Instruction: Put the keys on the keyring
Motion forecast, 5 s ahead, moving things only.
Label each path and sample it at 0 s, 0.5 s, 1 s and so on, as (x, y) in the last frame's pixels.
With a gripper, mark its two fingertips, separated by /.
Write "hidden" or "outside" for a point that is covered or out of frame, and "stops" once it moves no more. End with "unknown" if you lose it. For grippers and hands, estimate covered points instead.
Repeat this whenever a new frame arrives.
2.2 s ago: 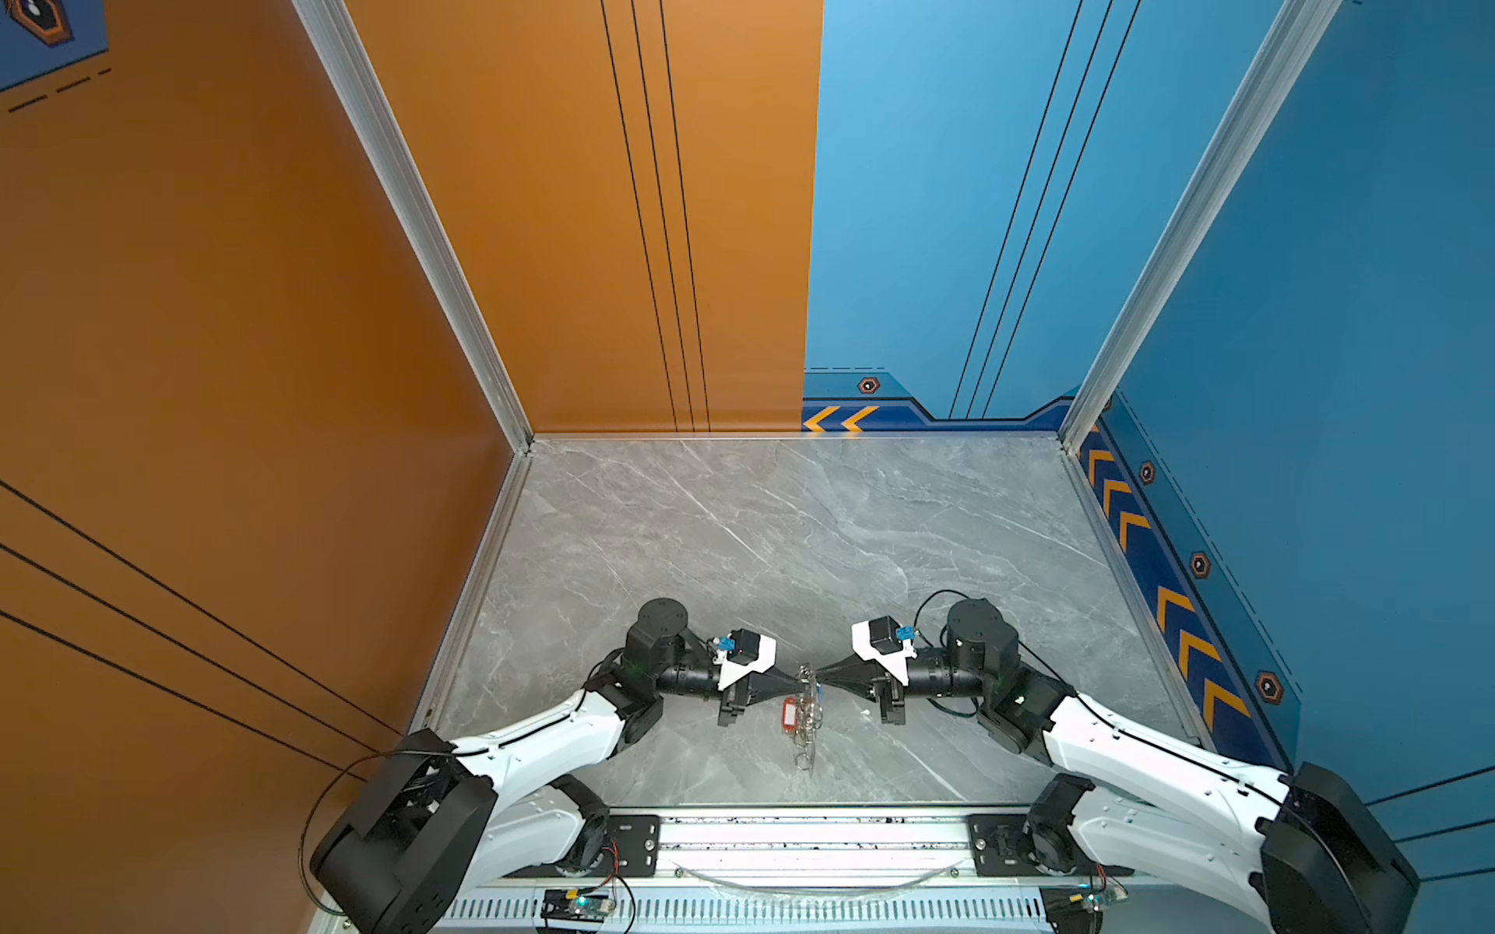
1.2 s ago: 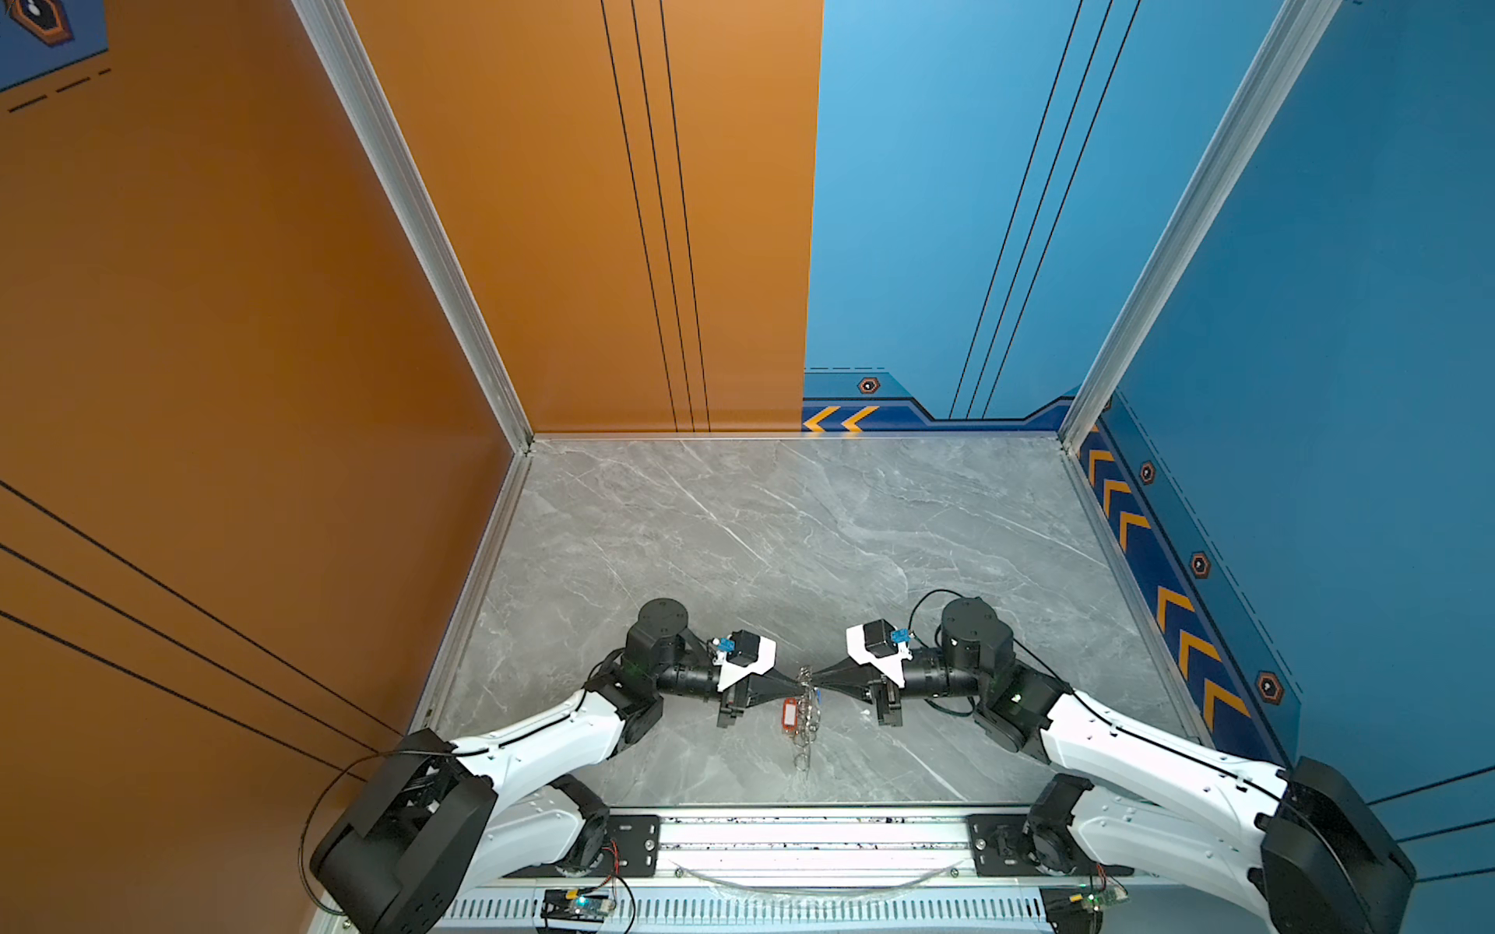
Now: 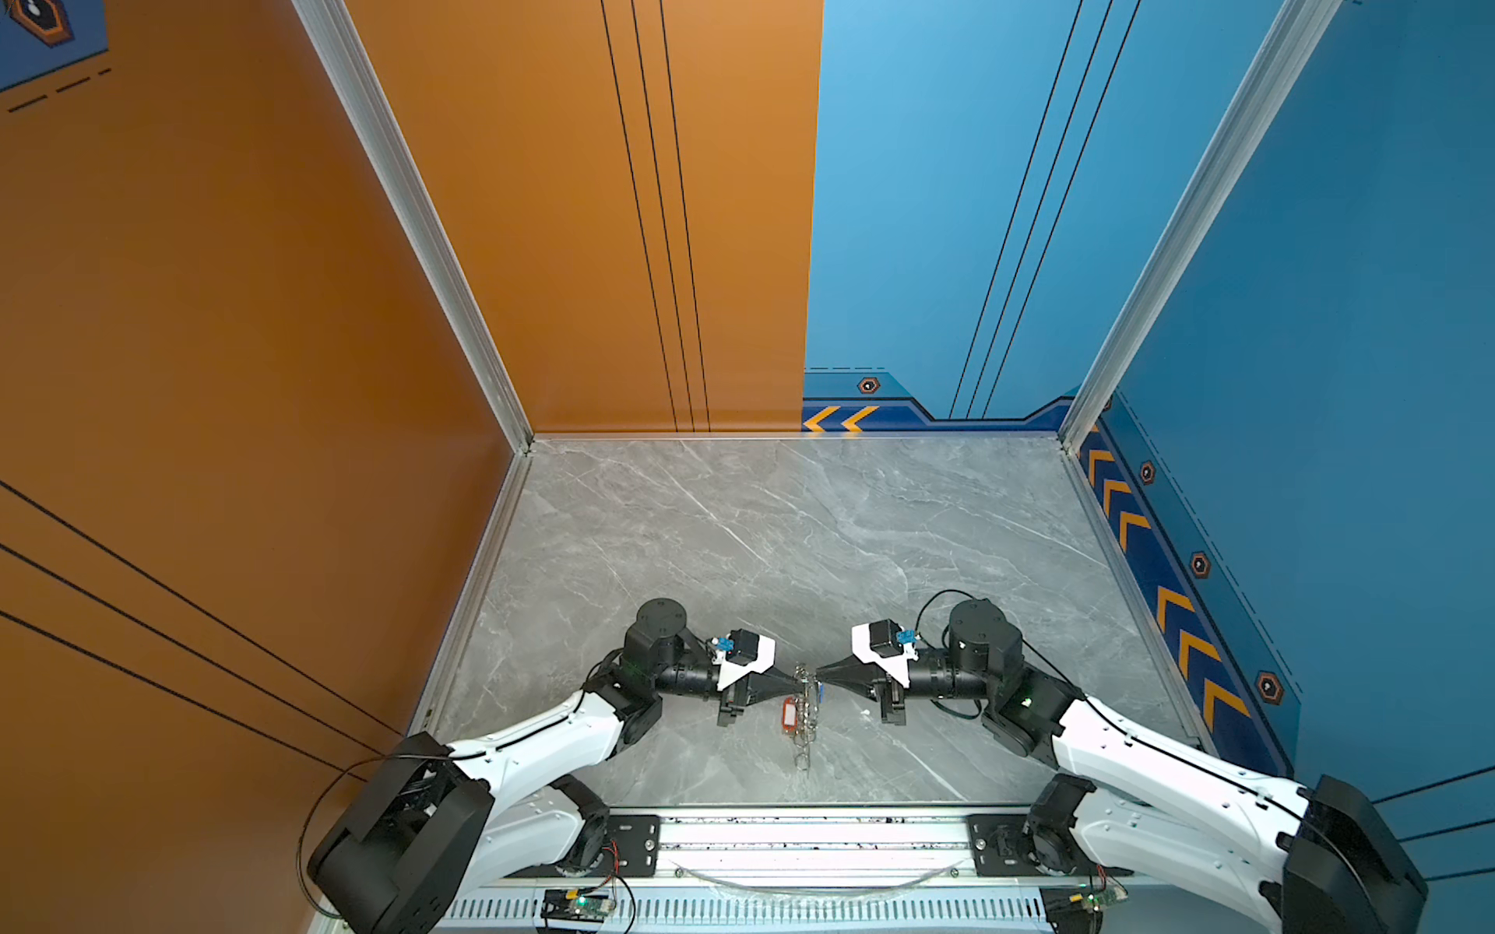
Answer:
metal keyring with red tag: (801, 715) (801, 713) (803, 705) (809, 692) (810, 687) stops
small blue key: (818, 682) (821, 677) (825, 670) (827, 659) (827, 653) (825, 646) stops
robot's left gripper: (803, 689)/(803, 689) (805, 689)/(805, 690) (808, 671)/(808, 671) (814, 649)/(814, 650) stops
robot's right gripper: (818, 675)/(818, 674) (821, 672)/(821, 671) (829, 661)/(829, 660) (830, 647)/(830, 646) (829, 643)/(829, 642) (826, 637)/(826, 636) stops

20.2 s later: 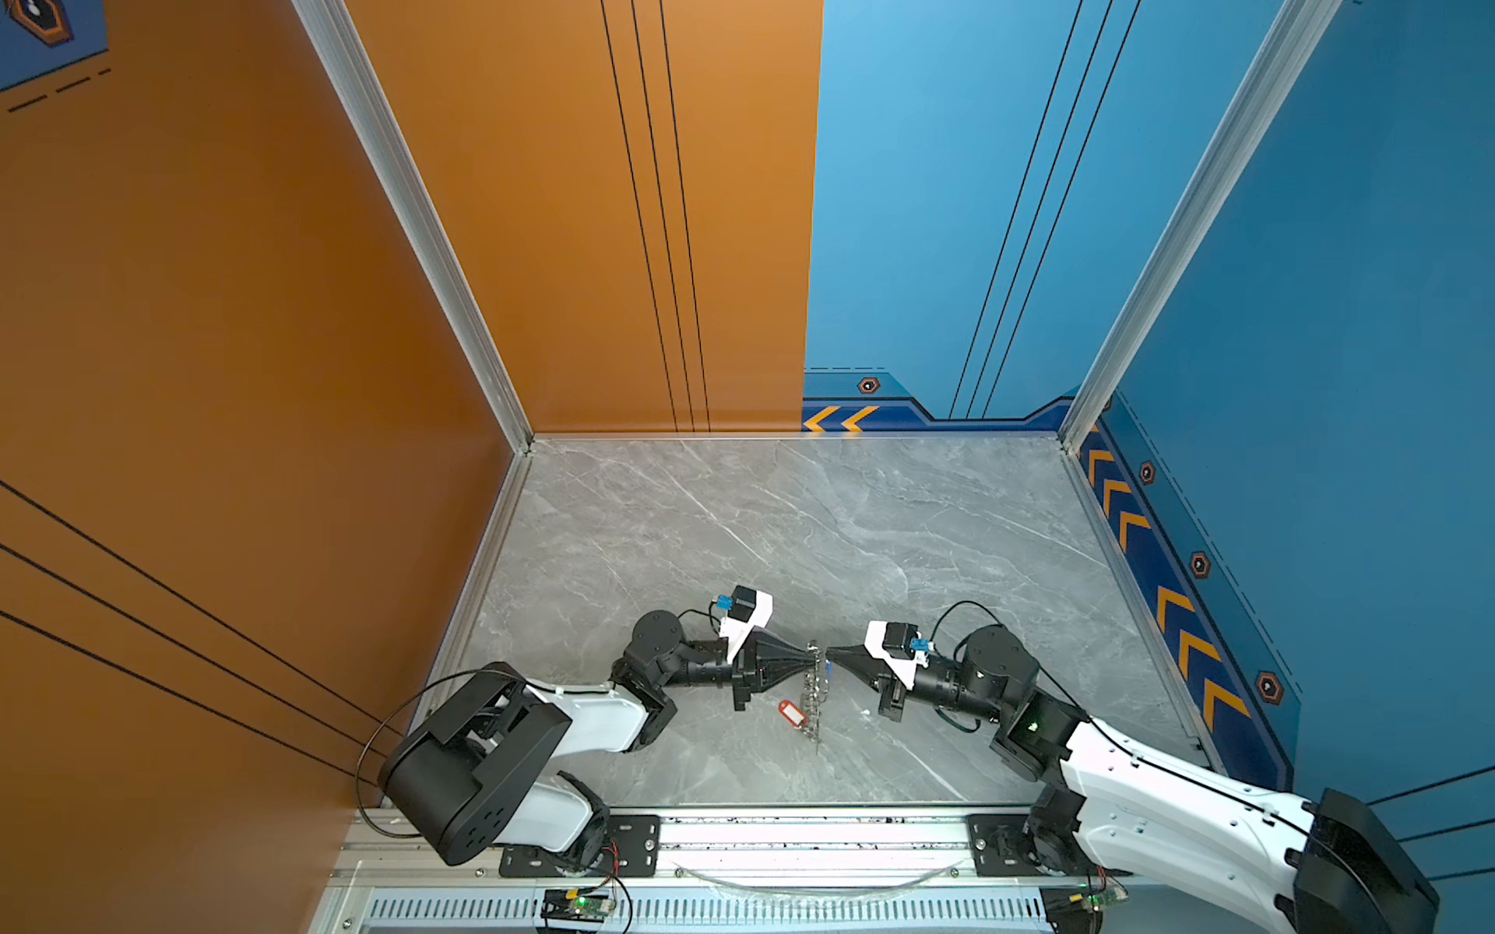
metal keyring with red tag: (808, 696) (808, 700) (811, 700) (813, 701) (812, 706) (811, 711) (811, 726) stops
robot's right gripper: (828, 653)/(829, 652) (822, 651)/(822, 650) (828, 656)/(828, 655) (841, 650)/(842, 649) (839, 662)/(839, 662) (839, 666)/(839, 665) (839, 665)/(839, 664) (838, 667)/(838, 666) (832, 670)/(832, 669) (840, 665)/(841, 664) (836, 682)/(836, 681)

